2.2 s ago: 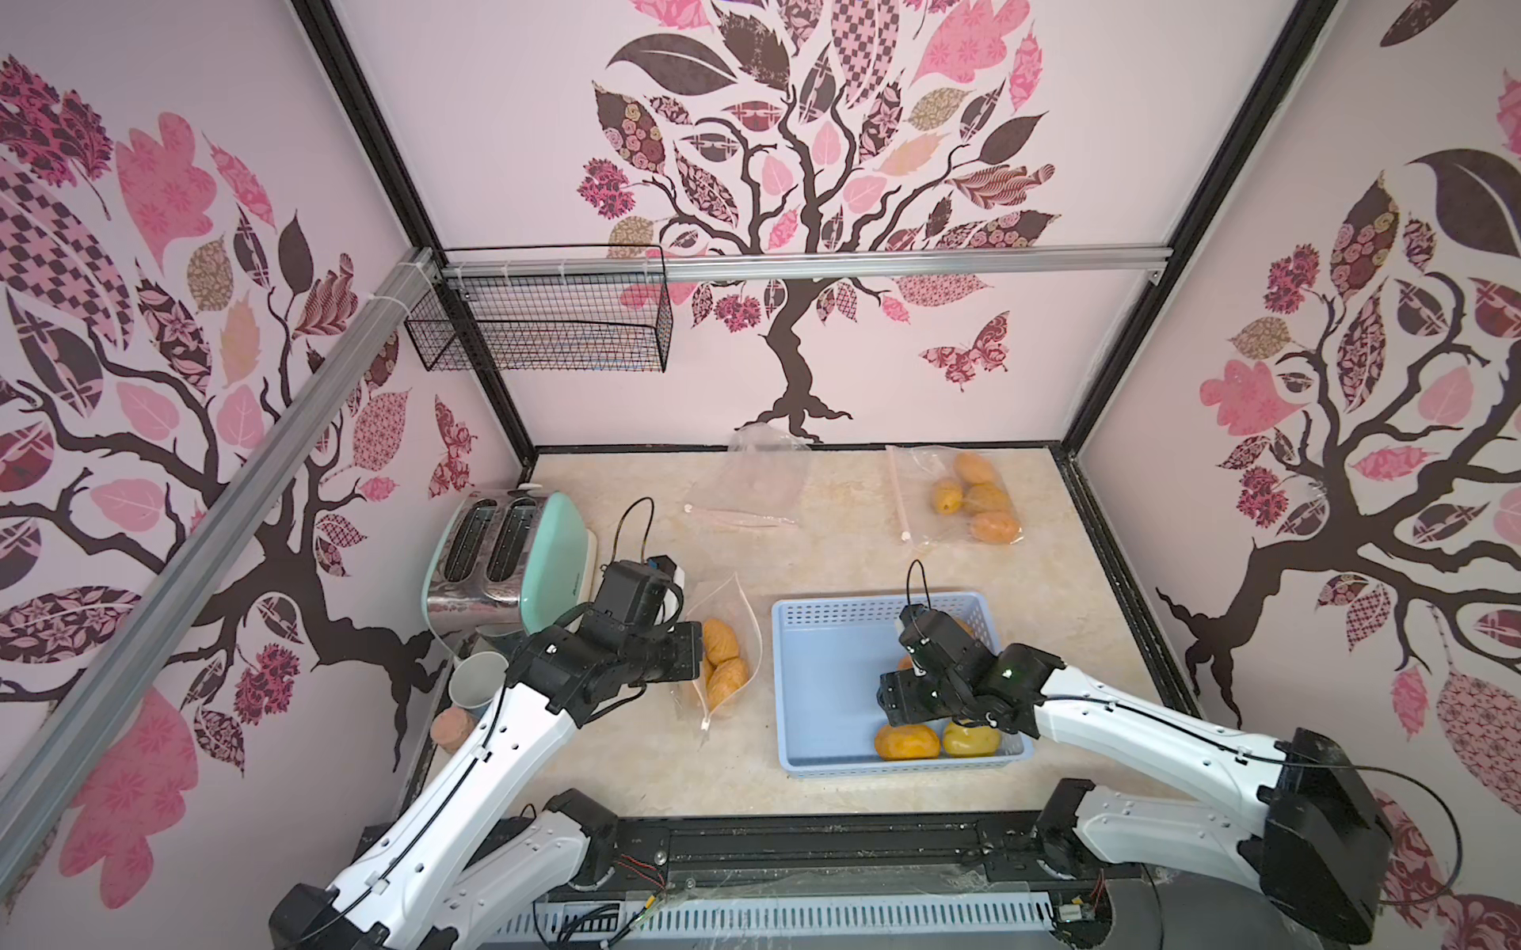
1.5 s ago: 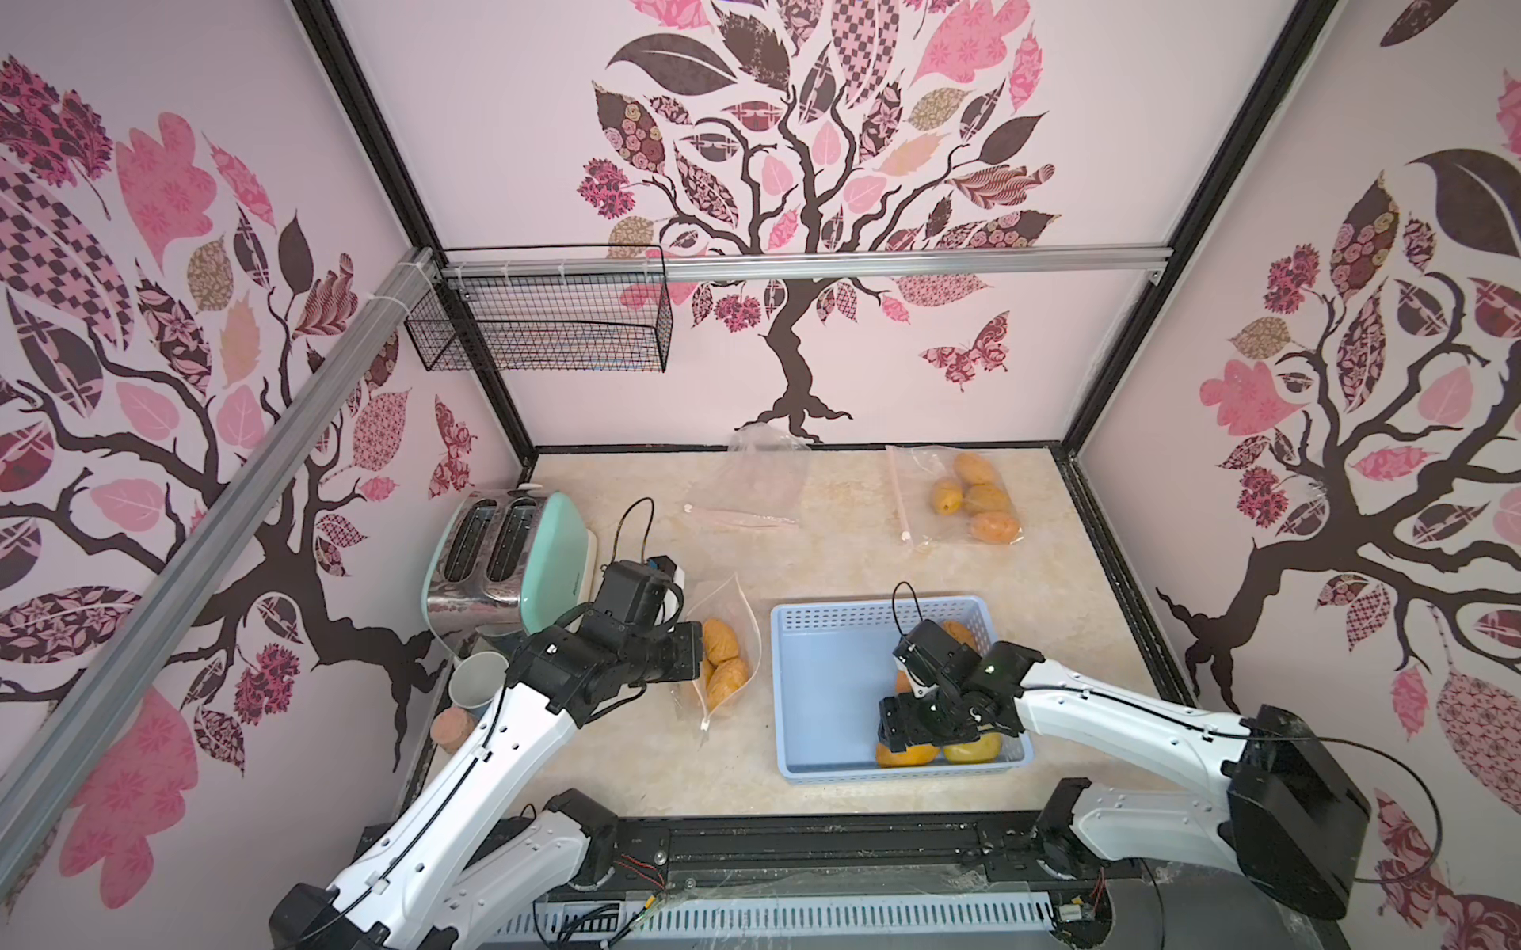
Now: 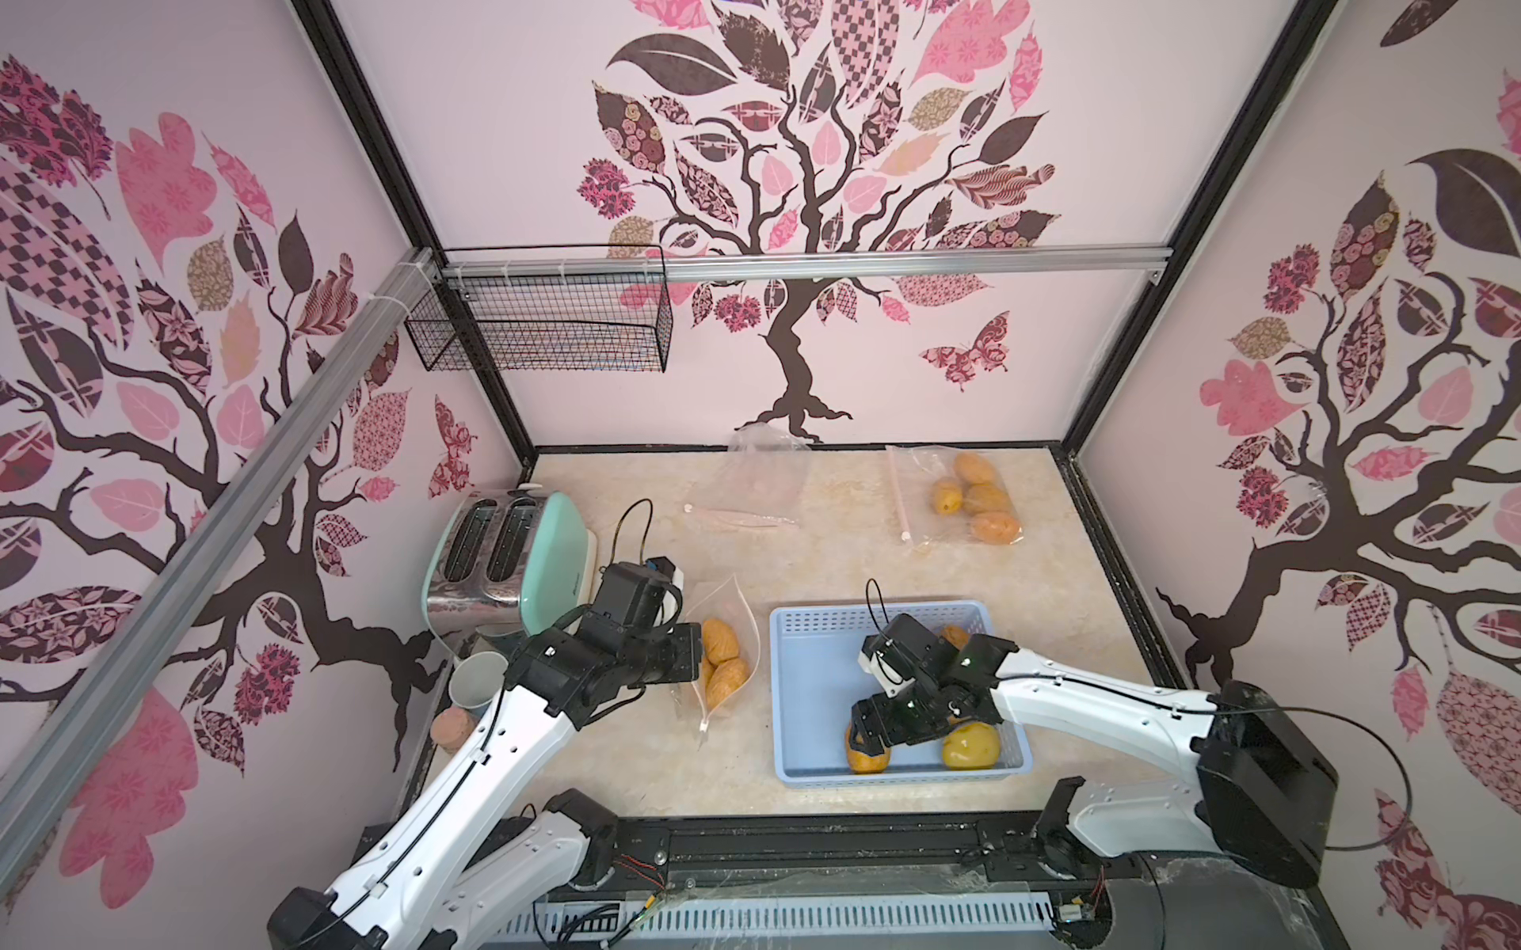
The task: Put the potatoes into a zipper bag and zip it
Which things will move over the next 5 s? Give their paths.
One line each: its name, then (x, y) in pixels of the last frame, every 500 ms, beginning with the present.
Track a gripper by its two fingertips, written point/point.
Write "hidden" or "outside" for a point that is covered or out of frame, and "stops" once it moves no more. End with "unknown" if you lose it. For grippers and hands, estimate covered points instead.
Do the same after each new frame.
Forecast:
orange potato: (867, 743) (837, 701) (806, 658) (774, 655) (742, 652) (711, 648) (716, 657) (721, 665) (724, 673) (718, 674) (714, 659)
robot's left gripper: (699, 651)/(700, 651) (699, 651)/(700, 650) (698, 650)/(699, 650) (696, 650)/(697, 650) (696, 649)/(697, 649) (697, 649)/(697, 649) (702, 659)/(703, 659) (690, 674)/(691, 674) (692, 676)/(693, 676) (693, 677)/(694, 677) (676, 674)/(701, 674)
robot's right gripper: (852, 745)/(896, 734) (841, 744)/(874, 738) (788, 660)/(816, 650) (715, 624)/(742, 616) (706, 617)/(739, 609) (706, 625)/(743, 610) (755, 615)/(786, 570) (758, 643)/(756, 574) (751, 654)/(743, 623) (740, 649)/(732, 621) (733, 605)/(733, 604)

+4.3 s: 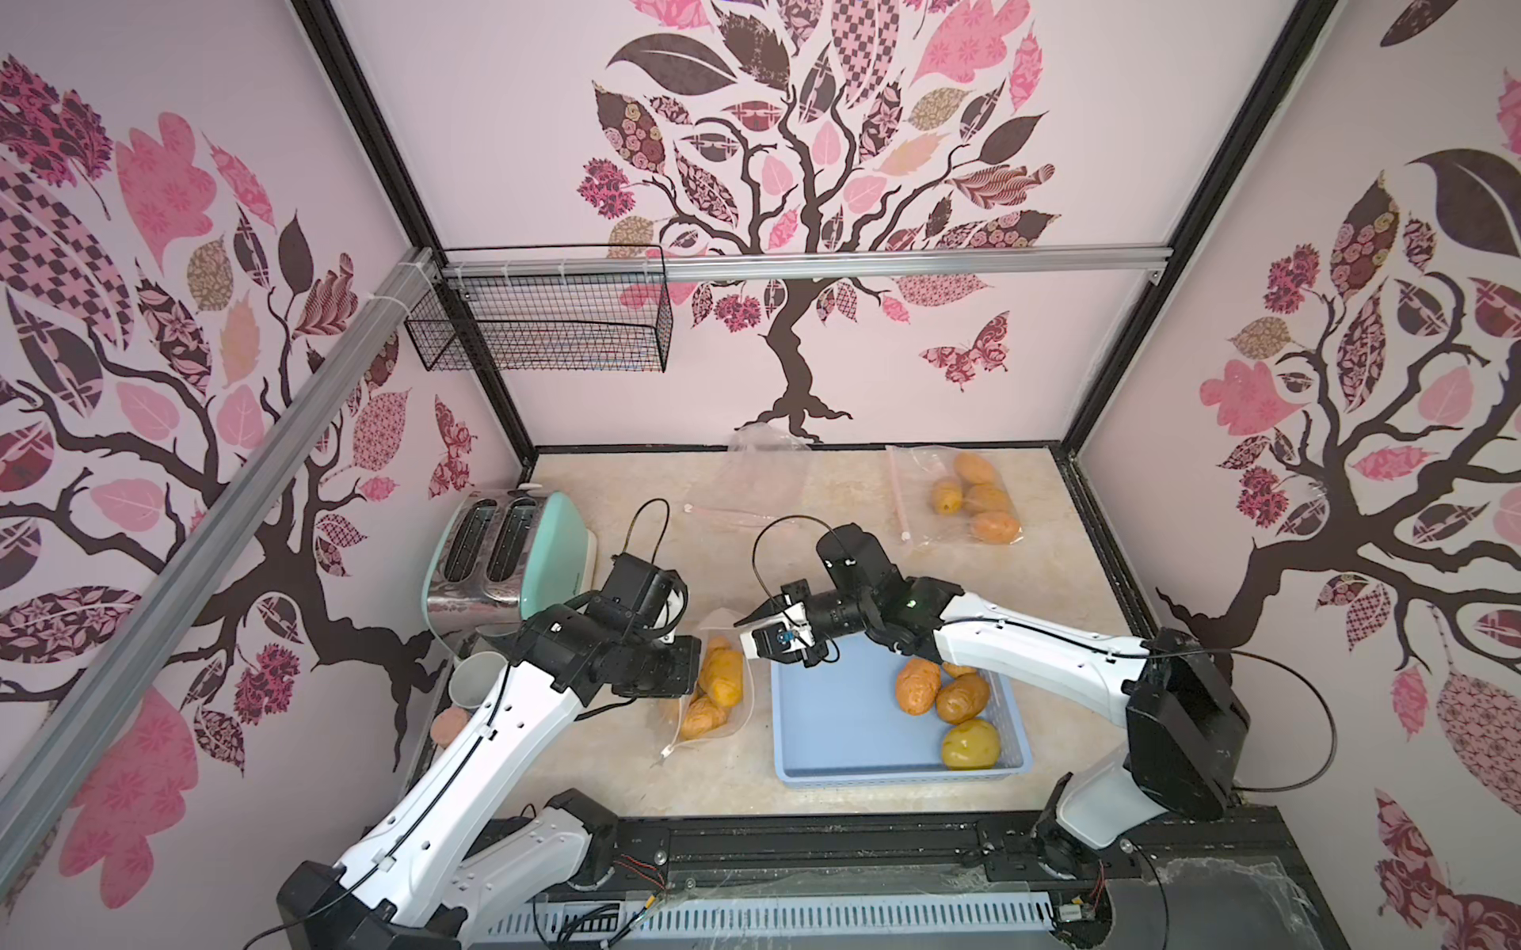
orange potato: (722, 674) (711, 674) (720, 636) (722, 632) (725, 627) (727, 622) (701, 640) (685, 658) (694, 674) stops
clear dotted zipper bag with potatoes: (713, 682) (699, 682) (725, 641) (727, 636) (730, 630) (732, 625) (709, 633) (692, 643) (692, 658) stops
robot's left gripper: (693, 677)/(694, 677) (693, 677)/(694, 677) (670, 666)/(704, 666) (676, 671)/(714, 671) (685, 670)/(709, 669) (691, 674)/(701, 674) (675, 666)/(676, 665) (660, 667)/(661, 667) (667, 679)/(668, 679) stops
robot's right gripper: (744, 654)/(736, 626) (733, 632)/(732, 631) (757, 569)/(757, 567) (767, 549)/(768, 548) (769, 547)/(770, 546) (775, 544)/(775, 543) (775, 550)/(782, 533) (790, 589)/(795, 534) (724, 641)/(710, 601) (677, 652)/(656, 612) (682, 668)/(662, 639)

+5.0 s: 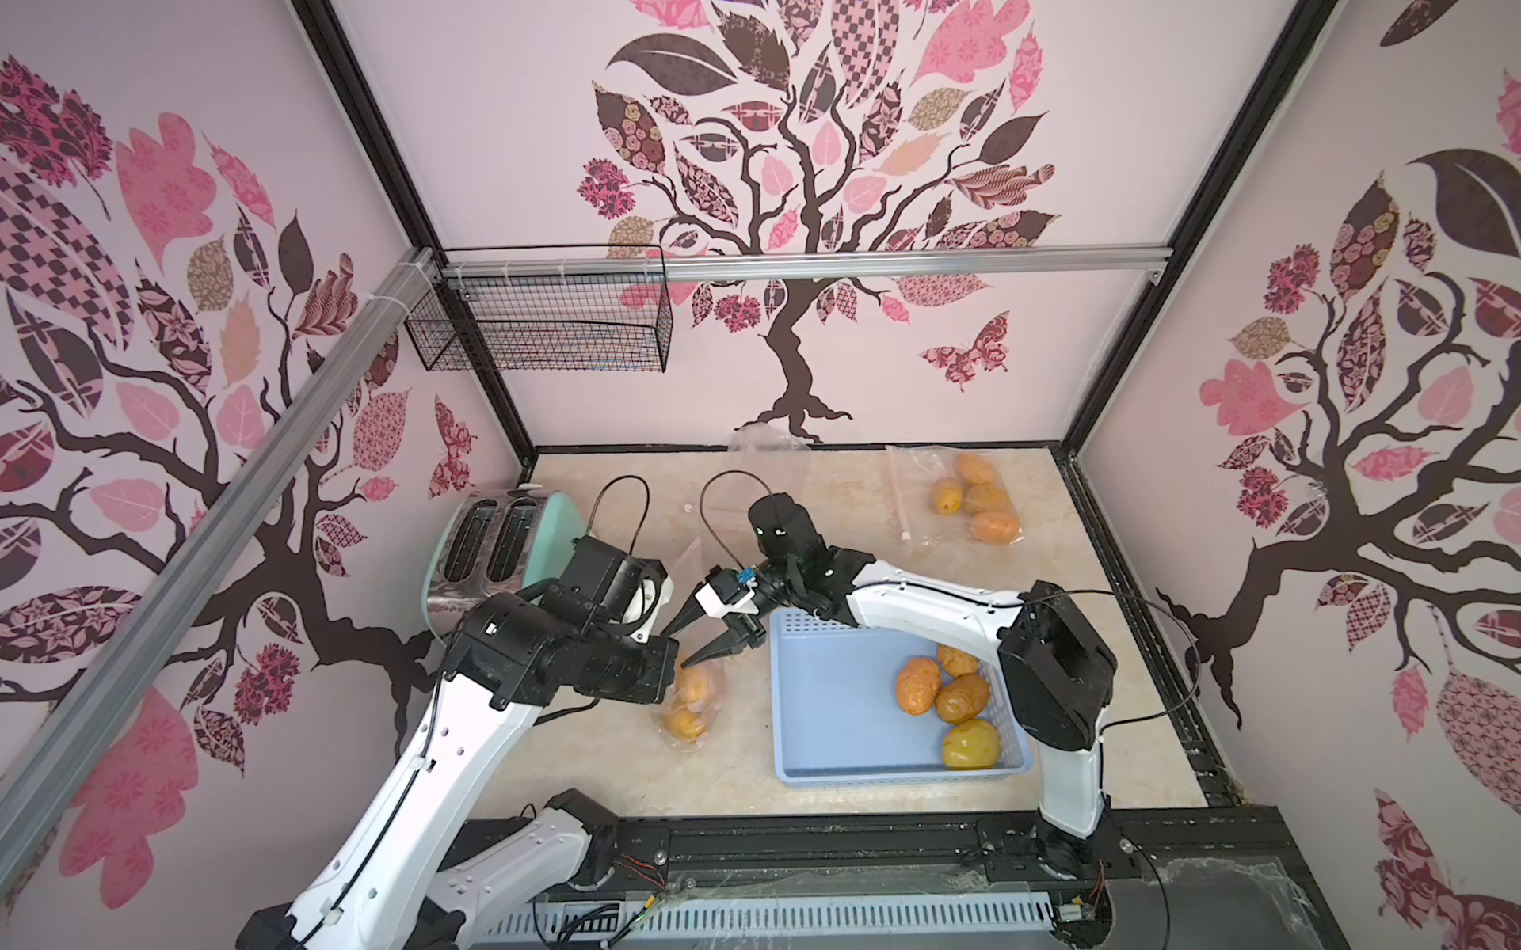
clear dotted zipper bag with potatoes: (692, 658) (690, 665) (707, 673) (711, 675) (712, 676) (713, 677) (714, 680) (713, 684) (699, 696) (700, 715) (699, 712)
robot's left gripper: (668, 677)/(670, 678) (666, 676)/(667, 677) (641, 664)/(677, 668) (660, 641)/(691, 662) (679, 629)/(700, 647) (695, 633)/(702, 640) (700, 635)/(706, 640) (703, 636)/(704, 636) (694, 639)/(695, 640) (696, 653)/(697, 654) (696, 655)/(697, 656)
robot's right gripper: (682, 668)/(662, 639) (677, 668)/(674, 662) (700, 639)/(700, 638) (706, 627)/(706, 625) (712, 631)/(712, 629) (716, 643)/(716, 642) (716, 645)/(716, 644) (717, 658)/(716, 633) (720, 629)/(719, 580) (711, 668)/(704, 633) (704, 669)/(698, 649)

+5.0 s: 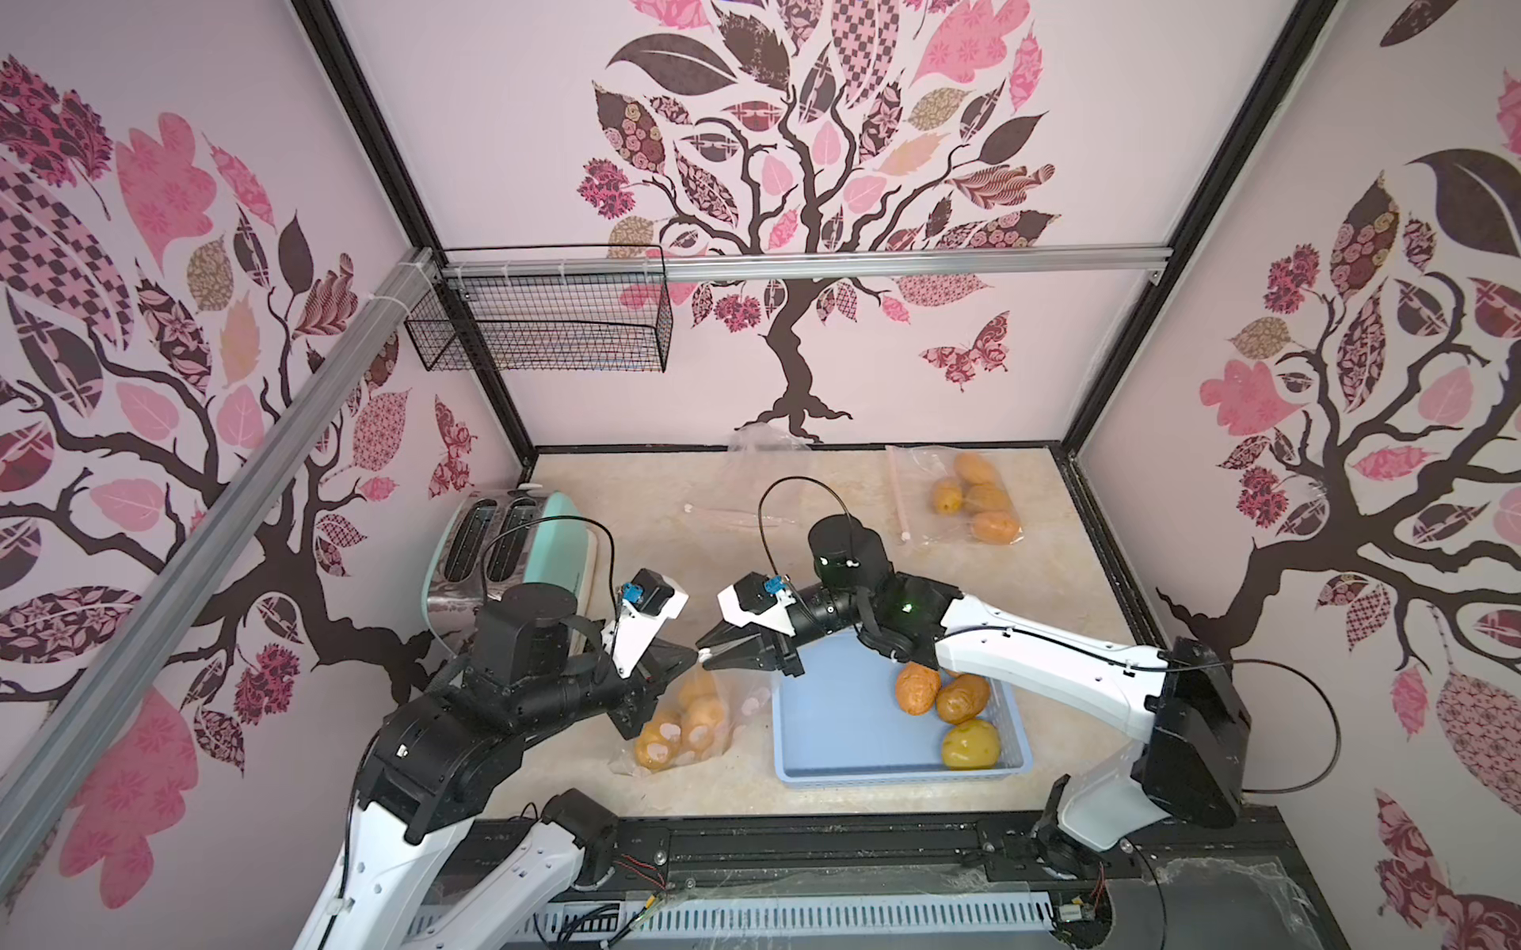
orange potato: (701, 696) (706, 703) (694, 691) (744, 693) (741, 703) stops
robot's left gripper: (696, 655)/(697, 656) (695, 658)/(696, 659) (662, 644)/(663, 645) (614, 644)/(615, 645) (673, 661)/(702, 696) (700, 654)/(722, 682) (715, 663)/(723, 675) stops
robot's right gripper: (704, 669)/(698, 649) (697, 666)/(695, 659) (690, 651)/(688, 644) (735, 662)/(735, 655) (742, 674)/(741, 667) (740, 681)/(739, 674) (738, 678)/(737, 671) (737, 677)/(736, 670) (737, 676)/(736, 665) (748, 677)/(743, 634) (743, 679)/(738, 650)

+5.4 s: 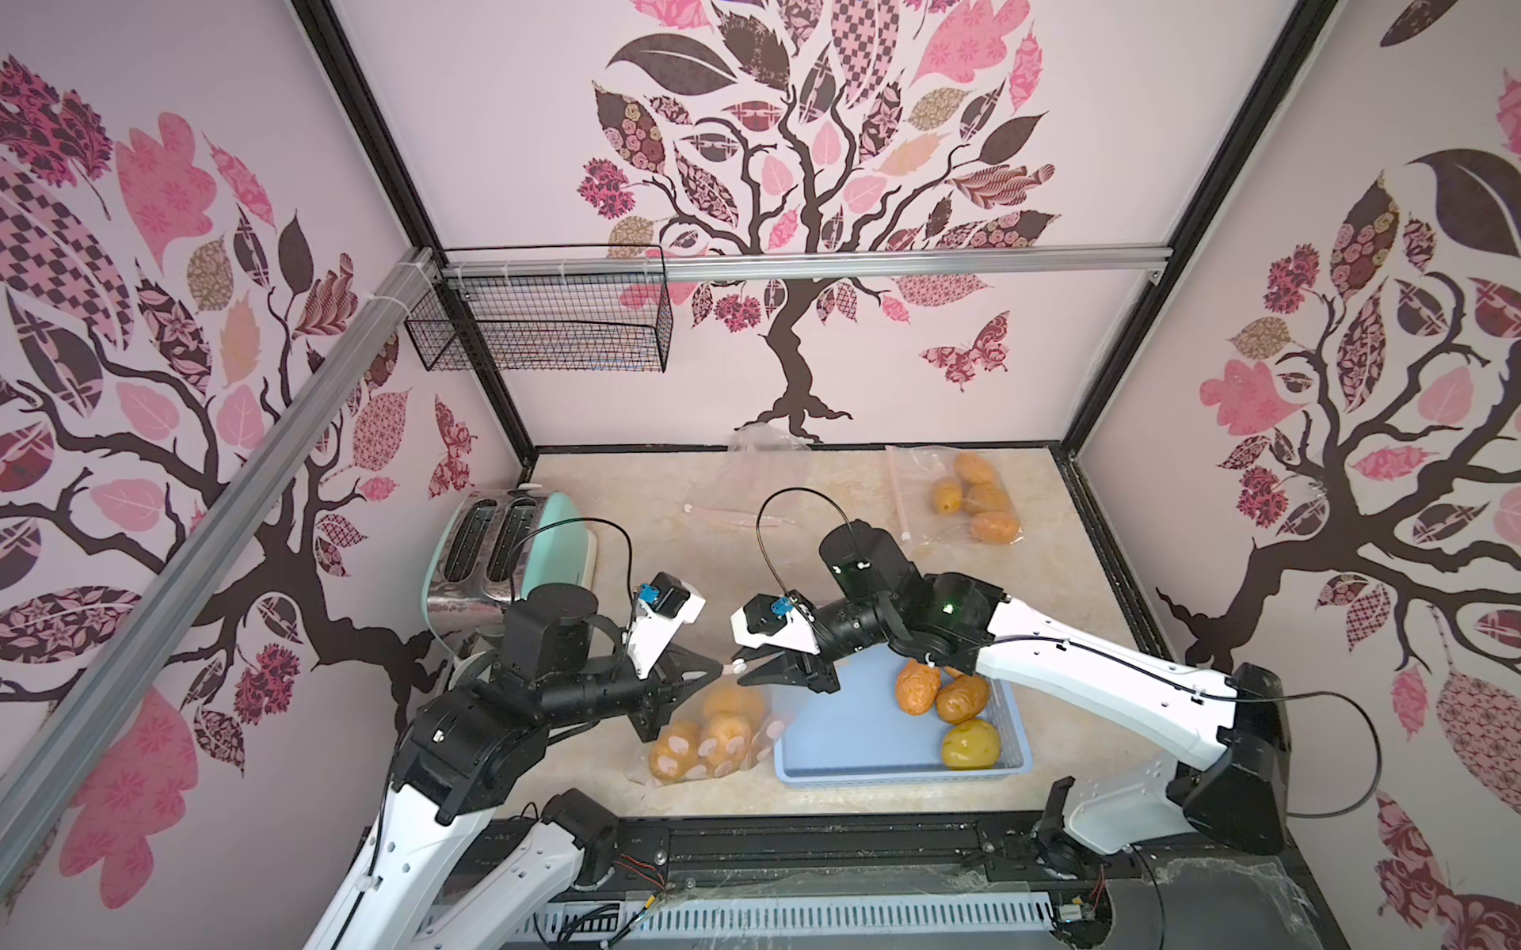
robot's left gripper: (720, 668)/(721, 669) (720, 668)/(721, 669) (720, 668)/(721, 669) (720, 669)/(721, 670) (700, 657)/(701, 658) (675, 662)/(676, 664) (690, 655)/(715, 694) (728, 649)/(743, 673) (739, 667)/(739, 668) (710, 645)/(711, 646) (695, 667)/(696, 668)
robot's right gripper: (740, 683)/(735, 662) (737, 675)/(735, 665) (737, 679)/(734, 662) (735, 675)/(734, 667) (735, 667)/(734, 659) (750, 664)/(749, 655) (769, 675)/(768, 667) (766, 682)/(765, 674) (765, 681)/(764, 673) (745, 654)/(745, 646) (783, 671)/(783, 662)

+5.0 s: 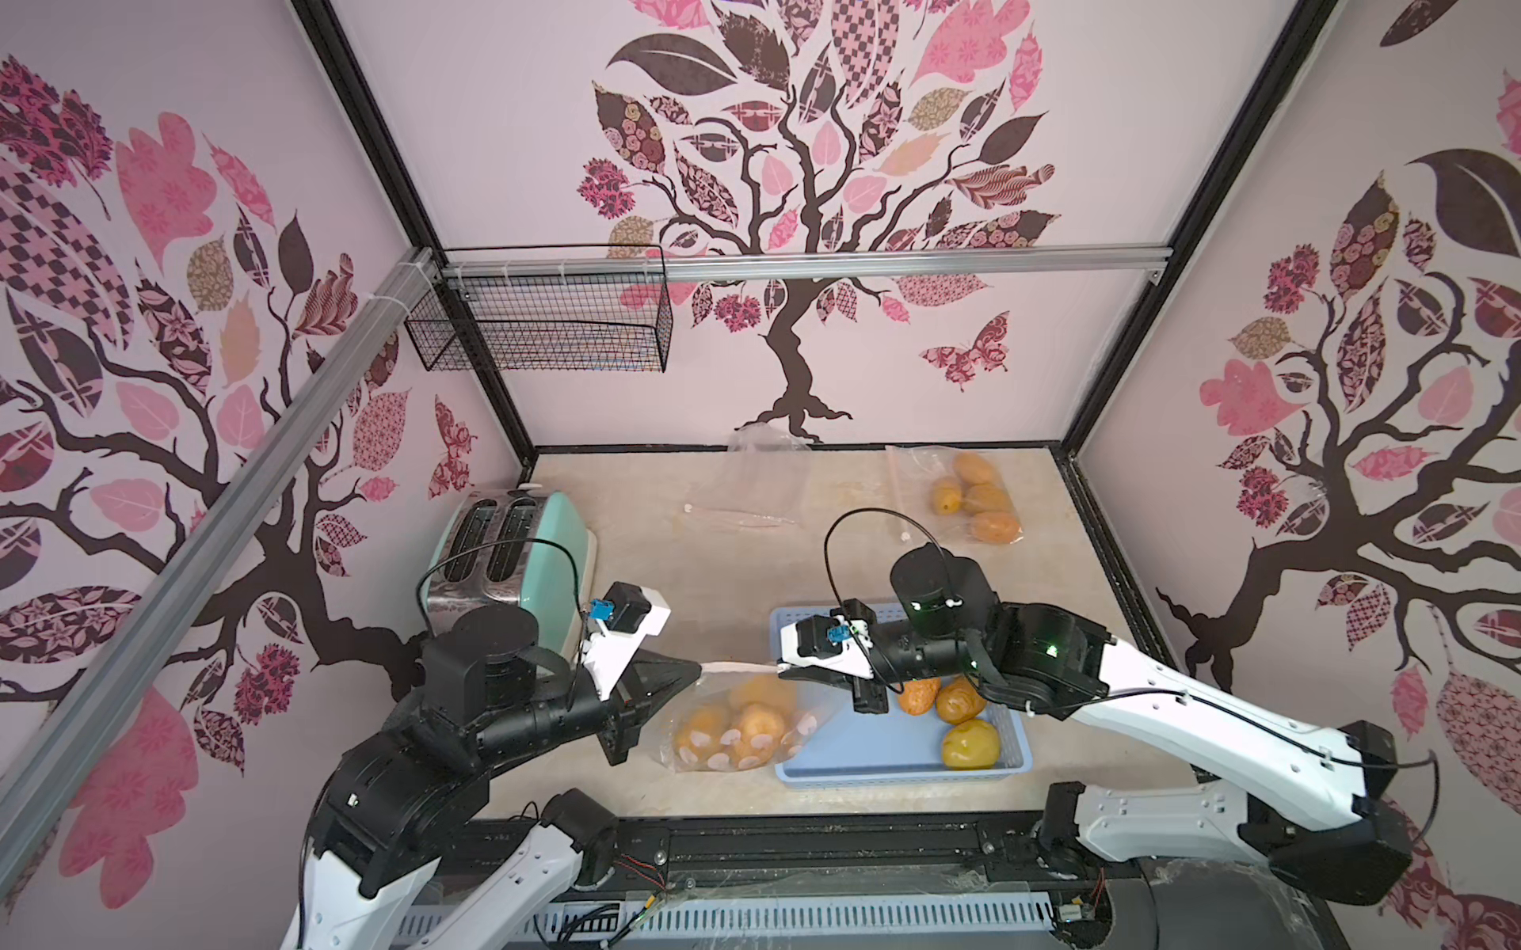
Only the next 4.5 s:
orange potato: (763, 698) (777, 698) (753, 705) (737, 693) (730, 693) (725, 699) (721, 704) (725, 685) (764, 574) (803, 462)
clear dotted zipper bag with potatoes: (744, 717) (765, 715) (739, 729) (720, 715) (715, 717) (715, 719) (714, 721) (720, 699) (752, 583) (785, 467)
robot's left gripper: (695, 667)/(696, 668) (691, 644)/(723, 701) (717, 646)/(736, 674) (721, 660)/(721, 661) (712, 654)/(713, 655) (707, 659)/(707, 660) (693, 658)/(694, 658) (680, 660)/(681, 661) (641, 615)/(685, 646) (638, 625)/(686, 650)
robot's right gripper: (783, 671)/(783, 662) (776, 671)/(775, 663) (750, 674)/(749, 666) (736, 663)/(735, 655) (722, 659)/(721, 651) (791, 671)/(790, 663) (793, 663)/(793, 655) (817, 659)/(817, 651) (790, 610)/(792, 603) (853, 407)/(859, 404)

